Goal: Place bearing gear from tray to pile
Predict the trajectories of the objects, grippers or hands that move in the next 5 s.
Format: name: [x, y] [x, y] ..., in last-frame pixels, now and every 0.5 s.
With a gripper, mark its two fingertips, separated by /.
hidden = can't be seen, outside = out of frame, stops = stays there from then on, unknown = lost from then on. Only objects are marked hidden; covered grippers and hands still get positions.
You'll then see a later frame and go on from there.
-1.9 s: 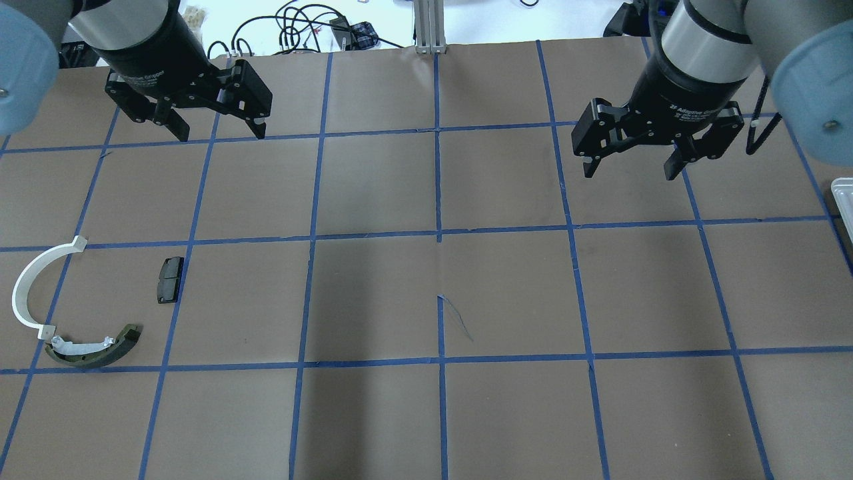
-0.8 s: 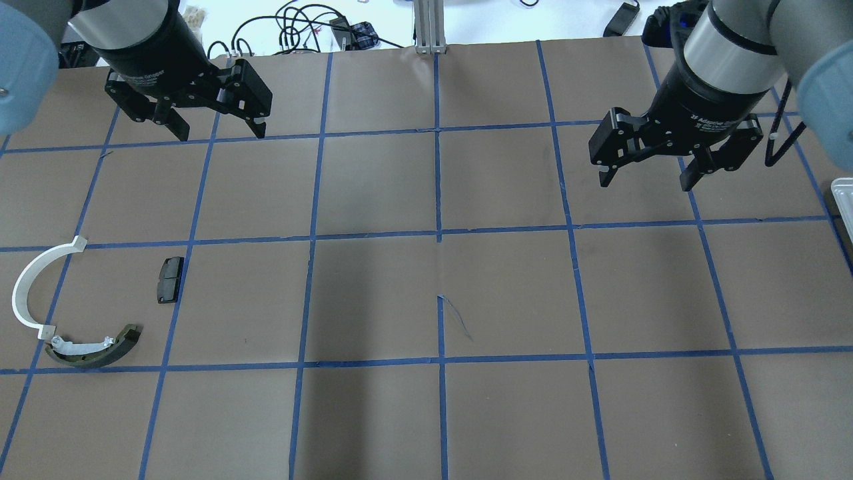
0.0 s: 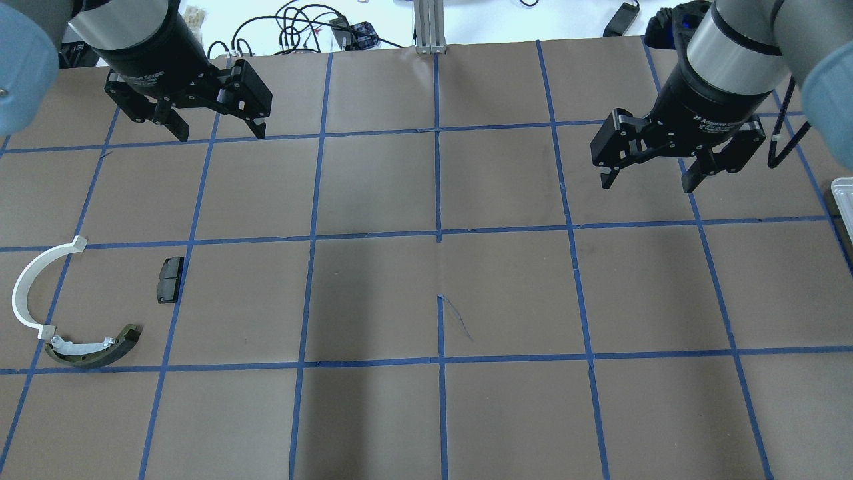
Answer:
robot's right gripper: [607, 183]/[682, 187] [607, 182]/[682, 186] [626, 178]/[702, 184] [729, 179]/[802, 182] [843, 196]/outside outside outside outside outside outside outside

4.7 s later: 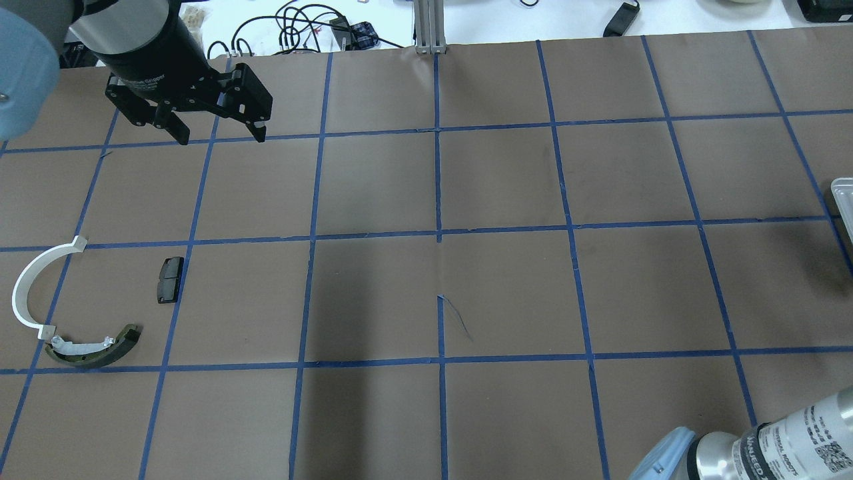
small black bearing gear: hidden hidden hidden hidden [770, 217] [613, 224] [491, 243] [443, 264] [423, 283] stops
robot's left gripper: [190, 139]/[260, 136] [191, 139]/[261, 136] [191, 138]/[260, 135] [191, 138]/[260, 135] [191, 138]/[260, 135] [192, 141]/[262, 138] [194, 145]/[263, 142] [199, 150]/[266, 146] [233, 194]/[291, 191] [275, 238]/[326, 233] [363, 258]/[411, 253]
robot's right gripper: outside outside outside outside [786, 219]/[798, 217] [609, 218]/[621, 218] [476, 239]/[487, 240] [424, 275]/[435, 277] [399, 274]/[427, 277] [445, 226]/[494, 233] [560, 192]/[613, 200]

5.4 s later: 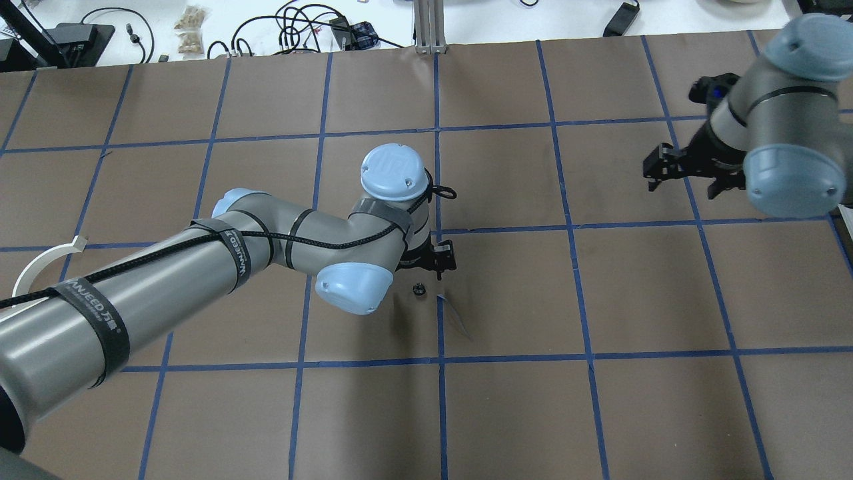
small black bearing gear: [418, 288] [418, 288] [415, 286] [387, 258] [287, 217] [177, 234] [135, 260] [140, 277] stops
small black bearing gear: hidden hidden hidden hidden hidden hidden hidden hidden hidden [712, 155] [600, 172]
robot's left gripper: [388, 278]/[436, 274] [395, 288]/[435, 285] [406, 286]/[422, 285] [379, 258]/[395, 257] [282, 213]/[299, 211] [169, 235]/[185, 234] [126, 260]/[141, 261] [106, 255]/[147, 256] [103, 224]/[155, 222] [166, 189]/[227, 181] [204, 168]/[271, 161]
robot's right gripper: [658, 187]/[713, 194] [788, 197]/[846, 196] outside outside outside outside outside outside outside [762, 167]/[774, 165] [590, 167]/[602, 168]

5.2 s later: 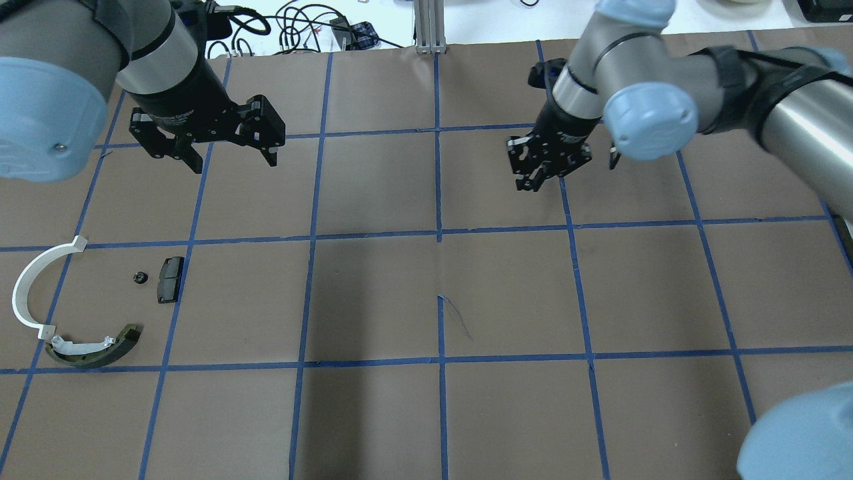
small black bearing gear: [526, 184] [447, 247] [428, 278] [425, 287] [425, 287] [425, 287] [425, 287] [425, 287] [425, 286] [423, 279] [366, 248]
robot's left gripper: [204, 167]/[272, 161] [201, 172]/[270, 166] [202, 175]/[271, 169] [206, 181]/[274, 174] [259, 204]/[323, 198] [347, 244]/[402, 237] [386, 277]/[436, 273] [399, 286]/[446, 284] [409, 289]/[438, 288] [417, 281]/[429, 280] [366, 248]/[378, 247]
robot's right gripper: [522, 187]/[535, 188] [439, 249]/[451, 252] [414, 280]/[427, 282] [409, 243]/[456, 250] [466, 197]/[523, 204] [538, 187]/[606, 190] [556, 195]/[626, 195] [584, 187]/[655, 186] stops

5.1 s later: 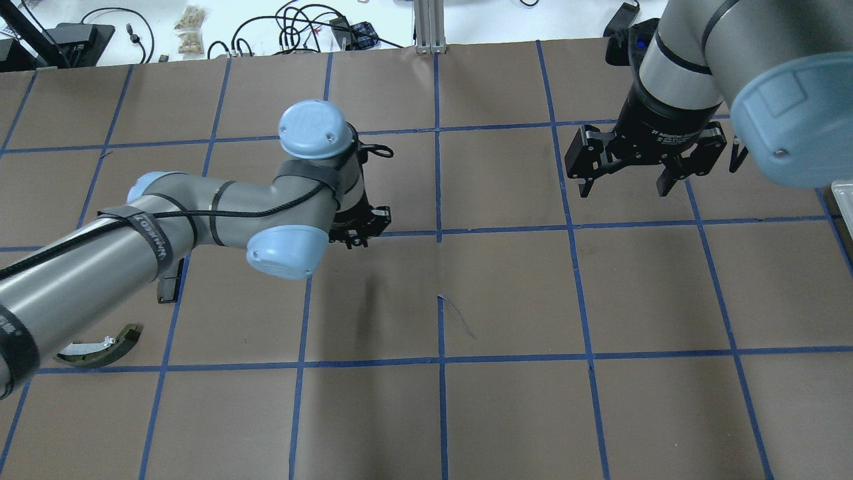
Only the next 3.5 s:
small black bearing gear: [356, 243] [230, 254] [144, 264] [135, 271] [127, 277] stops
robot's left gripper: [349, 243]/[361, 242] [230, 244]/[242, 243] [124, 268]/[136, 269] [106, 272]/[118, 273] [93, 259]/[129, 261] [83, 217]/[139, 215] [165, 174]/[234, 171] [189, 172]/[260, 169]

